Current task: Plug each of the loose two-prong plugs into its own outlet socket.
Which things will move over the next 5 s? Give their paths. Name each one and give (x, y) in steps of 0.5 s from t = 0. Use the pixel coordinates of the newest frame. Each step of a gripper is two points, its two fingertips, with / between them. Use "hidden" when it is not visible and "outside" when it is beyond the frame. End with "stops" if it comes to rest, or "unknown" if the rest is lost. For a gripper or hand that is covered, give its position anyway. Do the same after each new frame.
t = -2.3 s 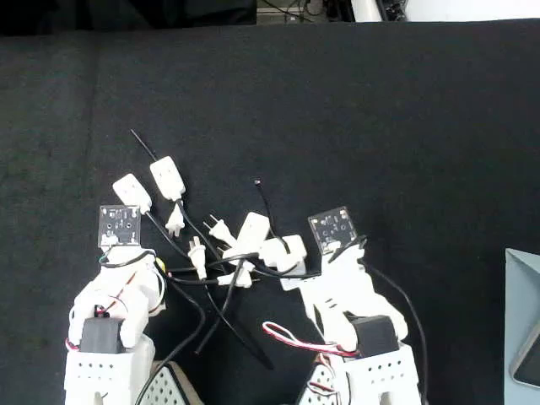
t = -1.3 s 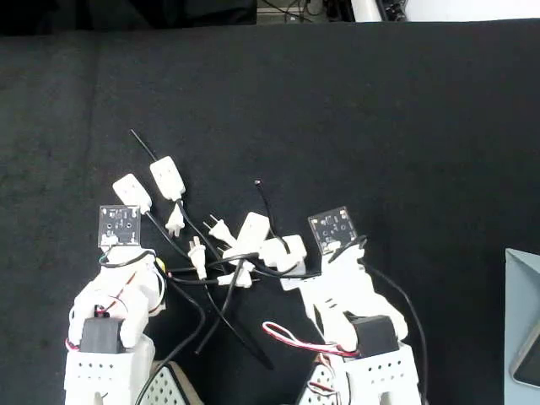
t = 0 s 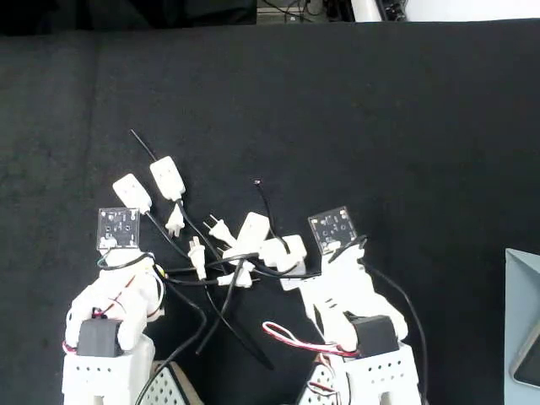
white outlet socket: (291, 269) (305, 282) (318, 283) hidden hidden hidden hidden (319, 283) (319, 283) hidden hidden
left gripper: (138, 256)/(145, 256) (87, 250)/(94, 248) (86, 251)/(93, 249) (91, 254)/(98, 252) stops
right gripper: (305, 267)/(312, 264) (325, 251)/(332, 249) (307, 228)/(315, 224) (252, 228)/(259, 222) (219, 253)/(229, 241) (223, 257)/(236, 239) (228, 242)/(243, 226) (225, 235)/(243, 219) (219, 232)/(238, 218) (221, 221)/(239, 209) (228, 204)/(244, 195)

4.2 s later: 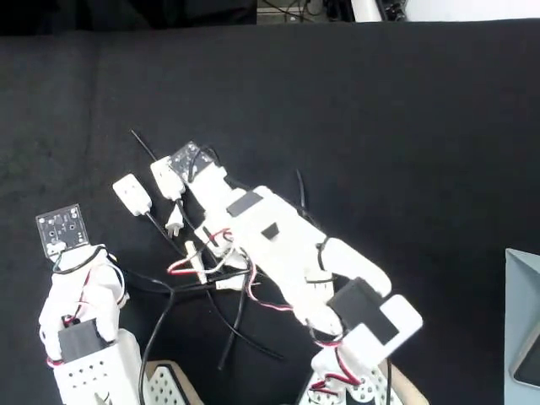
white two-prong plug: hidden hidden hidden hidden hidden hidden (277, 139) (321, 177) (364, 211) (360, 194) (351, 181)
white outlet socket: hidden hidden (254, 235) (254, 235) (255, 234) (256, 233) (270, 225) stops
right gripper: (218, 231)/(236, 218) (224, 214)/(241, 204) (230, 197)/(245, 190) (233, 193)/(247, 186) (232, 197)/(246, 190) (231, 202)/(245, 194) (265, 153)/(279, 147) (314, 178)/(329, 174) (358, 212)/(375, 211) (369, 208)/(392, 209) (375, 203)/(403, 206)

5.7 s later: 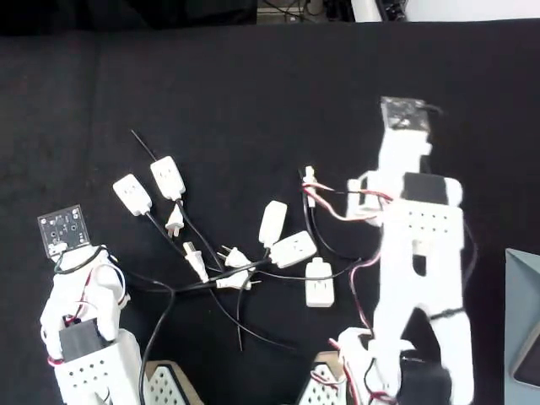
white two-prong plug: (310, 185) (310, 187) hidden hidden hidden (348, 129) (321, 127) hidden hidden hidden hidden
white outlet socket: (319, 283) (319, 283) (326, 273) (333, 264) (337, 252) (329, 228) (285, 217) (278, 241) (277, 278) (281, 291) (284, 296)
white two-prong plug: (196, 262) (196, 262) (196, 262) (196, 262) (196, 262) (196, 262) (196, 262) (192, 264) (187, 268) stops
right gripper: (355, 192)/(391, 191) (310, 187)/(339, 185) (318, 179)/(342, 177) (327, 170)/(346, 169) (335, 157)/(350, 158) (341, 129)/(357, 132) (310, 123)/(328, 132) (331, 158)/(347, 166) (357, 206)/(371, 213) (371, 233)/(385, 233) (378, 246)/(391, 239)

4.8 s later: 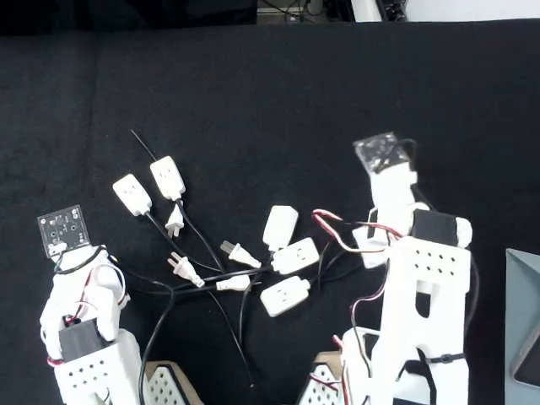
right gripper: (378, 247)/(392, 242) (378, 245)/(389, 235) (382, 236)/(392, 224) (384, 235)/(393, 222) (384, 235)/(392, 222) (384, 236)/(391, 222) (383, 237)/(390, 222) (382, 237)/(389, 223) (381, 237)/(387, 223) (378, 240)/(385, 225) (380, 246)/(388, 230)

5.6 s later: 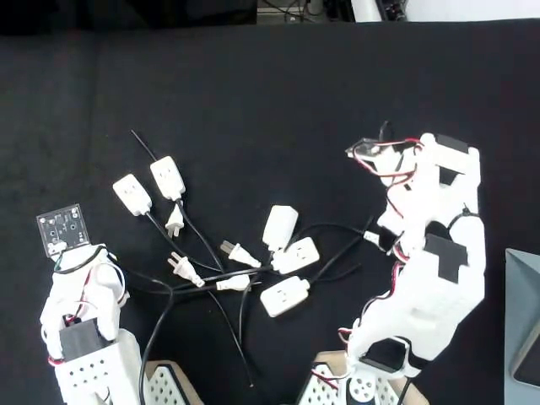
white two-prong plug: (381, 243) (381, 245) (381, 245) (384, 226) (388, 208) (351, 201) (278, 202) (229, 232) (228, 245) (232, 245) (234, 249)
left gripper: (93, 256)/(100, 254) (93, 256)/(100, 254) (93, 256)/(100, 254) (94, 242)/(100, 241) (94, 229)/(100, 227) (109, 210)/(114, 209) (108, 189)/(113, 189) (144, 180)/(150, 180) (190, 191)/(195, 192) (204, 197)/(209, 198) (208, 195)/(213, 196)
right gripper: (383, 254)/(391, 236) (378, 254)/(387, 237) (378, 252)/(387, 238) (379, 232)/(391, 222) (381, 212)/(396, 206) (343, 198)/(359, 196) (262, 197)/(281, 193) (211, 227)/(227, 217) (206, 239)/(221, 227) (212, 240)/(226, 227) (214, 243)/(228, 230)

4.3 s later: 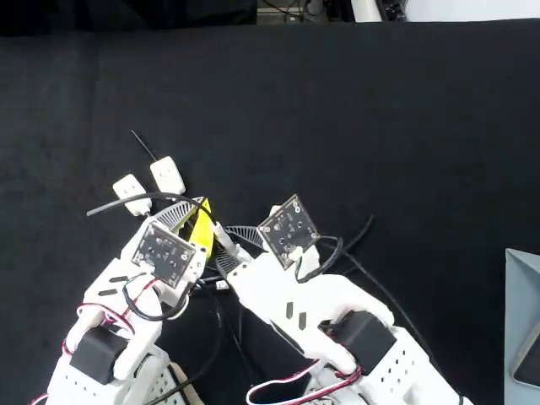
white two-prong plug: (231, 245) (234, 246) (230, 257) (228, 268) (254, 243) (289, 228) (297, 224) stops
white outlet socket: (168, 178) (168, 178) (168, 178) (168, 178) (168, 178) (168, 178) (168, 178) (168, 178) (168, 178) (158, 181) (144, 176)
white two-prong plug: hidden hidden hidden hidden (175, 220) (175, 220) (175, 220) (175, 220) (175, 220) (169, 221) (164, 223)
left gripper: (202, 197)/(208, 198) (207, 197)/(212, 198) (209, 189)/(214, 191) (217, 188)/(222, 190) (159, 172)/(164, 173) (124, 172)/(138, 172) (132, 185)/(159, 188) (140, 183)/(175, 183) (147, 171)/(182, 164) (145, 173)/(173, 166) (135, 170)/(158, 167)
right gripper: (211, 240)/(225, 227) (214, 240)/(228, 228) (211, 250)/(226, 237) (209, 260)/(224, 246) (232, 237)/(248, 226) (270, 218)/(288, 213) (282, 213)/(301, 210) stops

